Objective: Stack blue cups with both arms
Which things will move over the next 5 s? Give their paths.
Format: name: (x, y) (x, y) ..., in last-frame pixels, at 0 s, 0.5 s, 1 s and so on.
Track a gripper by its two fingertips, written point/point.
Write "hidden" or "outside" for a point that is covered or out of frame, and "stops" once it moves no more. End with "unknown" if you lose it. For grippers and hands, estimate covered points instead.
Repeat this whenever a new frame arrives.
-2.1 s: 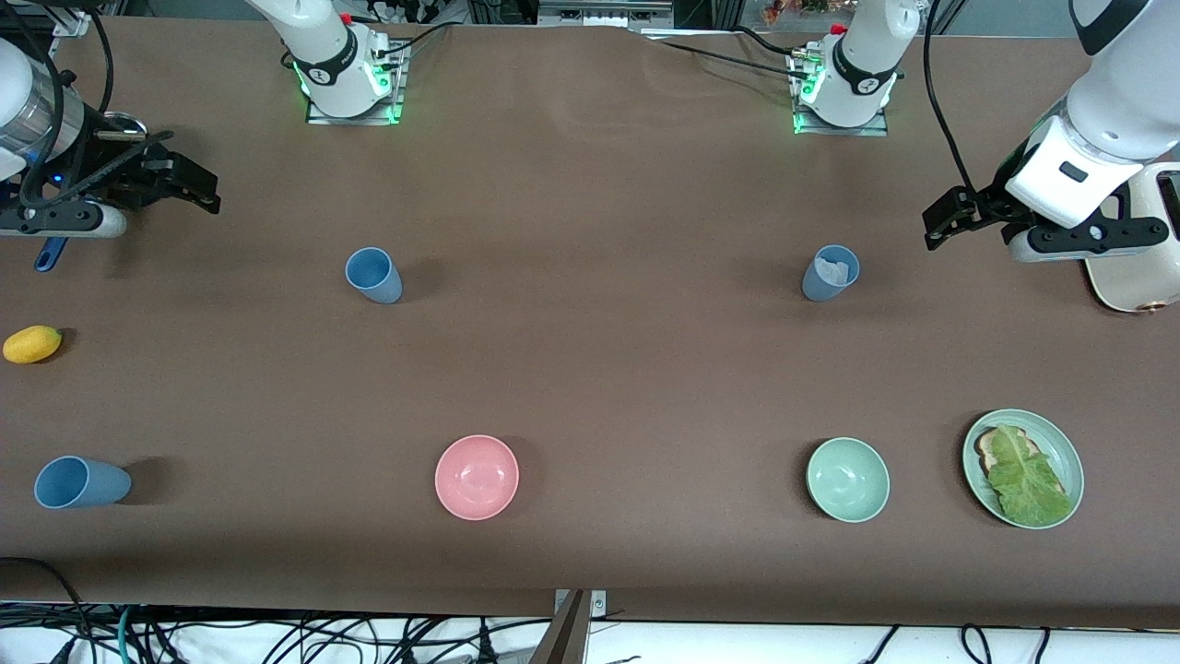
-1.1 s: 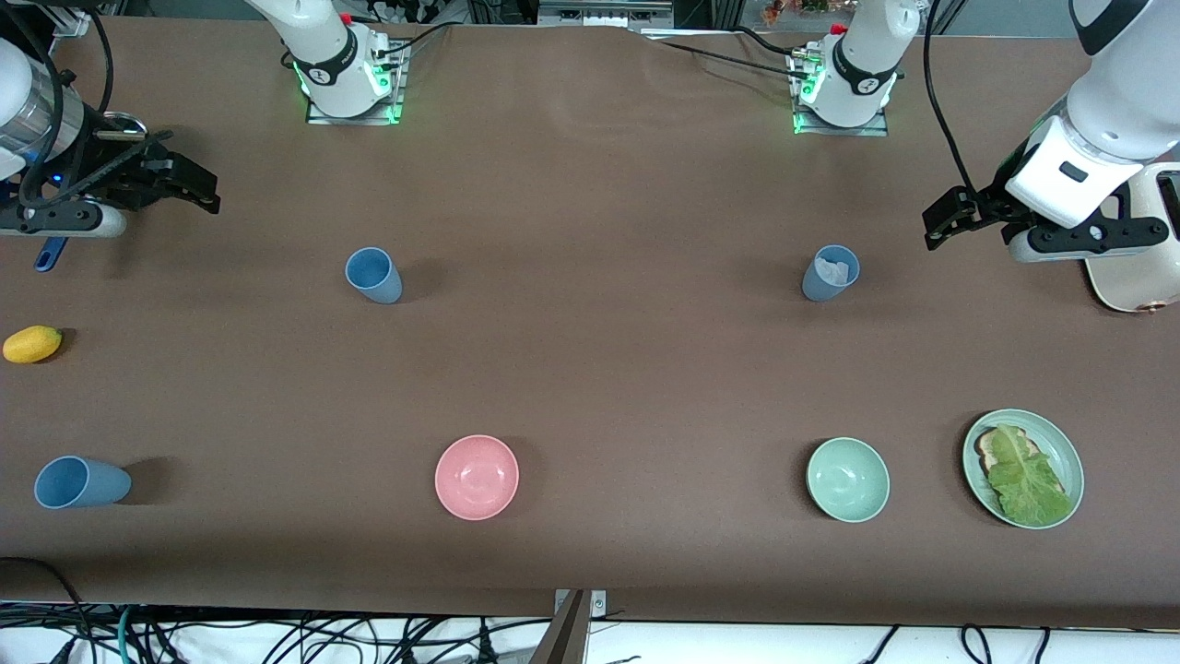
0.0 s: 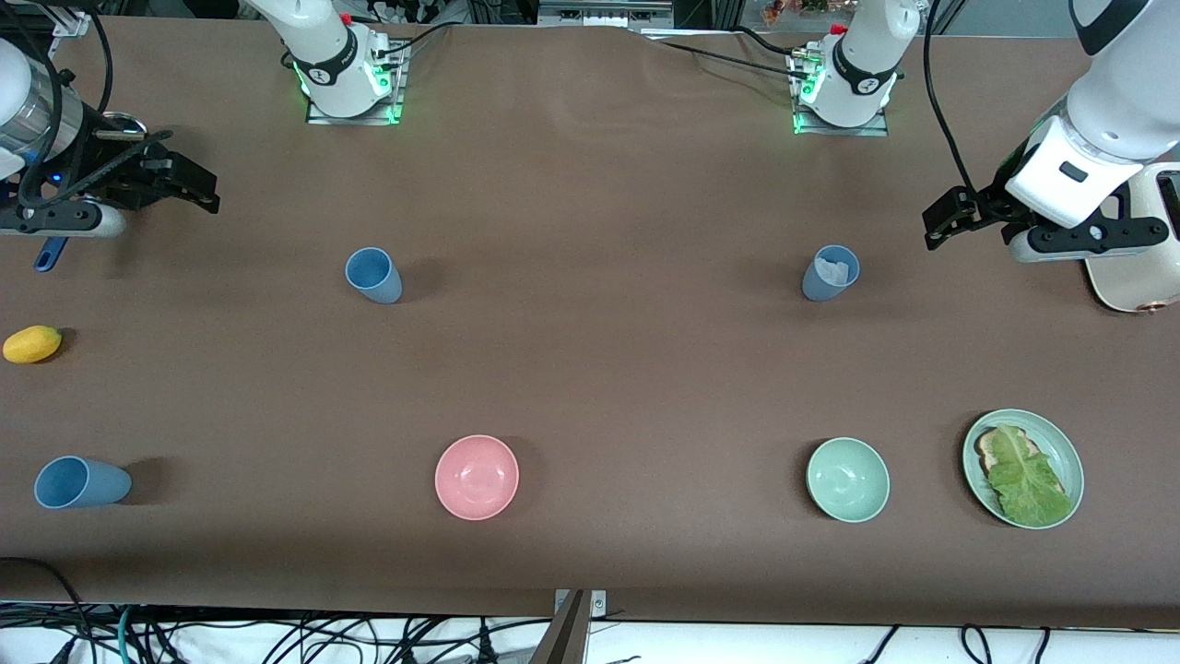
robot's left gripper: (930, 242)/(1001, 237) (930, 242)/(1001, 237) (930, 242)/(1001, 237) (930, 242)/(1001, 237) (930, 242)/(1000, 237) (928, 242)/(998, 237) (890, 249)/(955, 247) (861, 257)/(919, 259) (837, 263)/(886, 268) (838, 264)/(865, 267) (850, 267)/(851, 267)
robot's right gripper: (140, 203)/(213, 206) (140, 203)/(213, 206) (139, 203)/(212, 206) (133, 204)/(206, 207) (61, 199)/(137, 210) (34, 205)/(110, 219) (33, 221)/(108, 236) stops

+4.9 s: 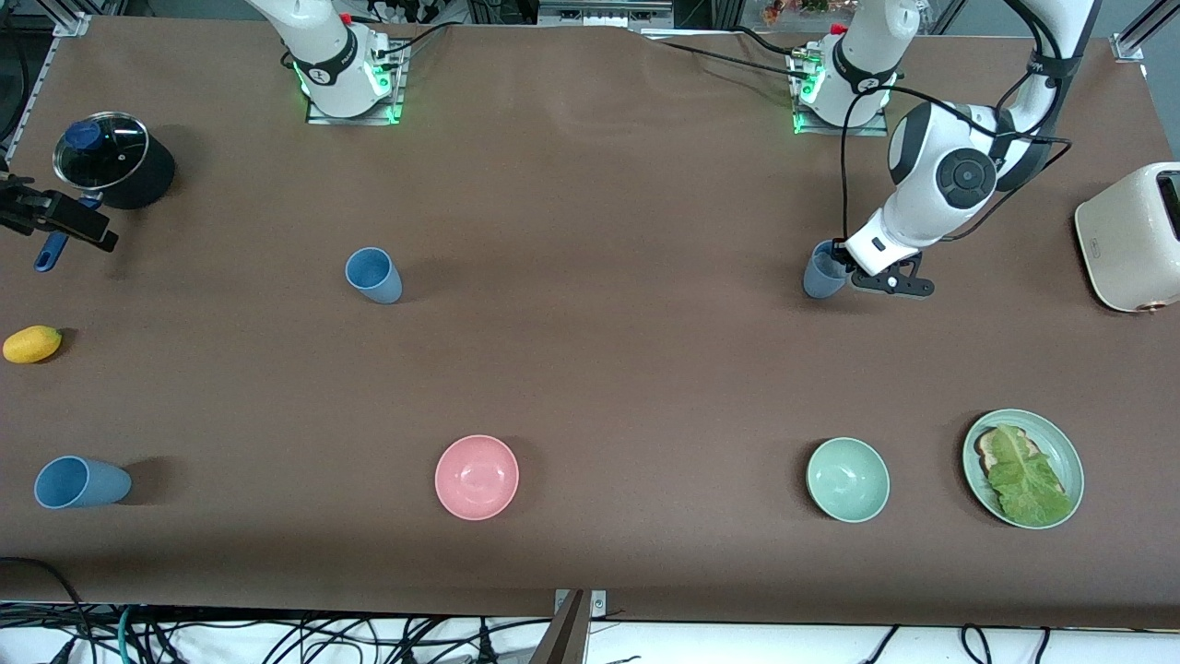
pale blue cup with whitish interior: (828, 269) (830, 268) (749, 271) (662, 275) (632, 280) stops
robot's left gripper: (850, 267)/(851, 267) (853, 267)/(853, 267) (795, 271)/(796, 271) (687, 265)/(687, 265) (651, 273)/(652, 273) (638, 274)/(666, 275) (681, 275)/(739, 269) (791, 309)/(856, 310) (946, 276)/(1019, 278) (960, 248)/(1030, 252) (967, 250)/(1038, 255)
robot's right gripper: (36, 228)/(110, 243) (36, 228)/(111, 244) (37, 230)/(112, 246) (37, 231)/(112, 246) (39, 231)/(113, 246) (92, 257)/(162, 269) (148, 276)/(215, 280) (252, 325)/(309, 323) (310, 304)/(360, 300) (308, 275)/(357, 272) (323, 277)/(364, 274)

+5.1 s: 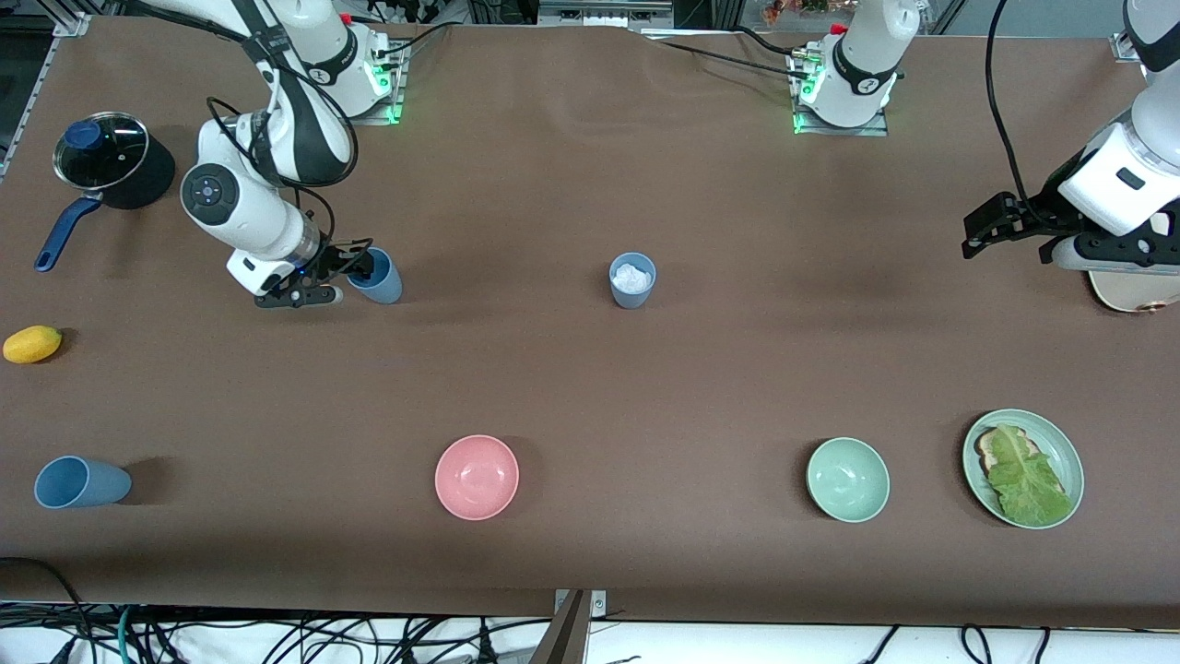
blue cup: (374, 275) (392, 272) (424, 264) (511, 252) (597, 249) (626, 247) (633, 253) (635, 264) stops
robot's right gripper: (327, 278)/(365, 275) (366, 277)/(369, 277) (378, 271)/(380, 271) (490, 244)/(493, 245) (574, 245)/(577, 245) (603, 241)/(605, 242) (608, 241)/(611, 242) (611, 248)/(613, 249) (596, 247)/(629, 257) (461, 281)/(518, 297) (246, 279)/(310, 286)

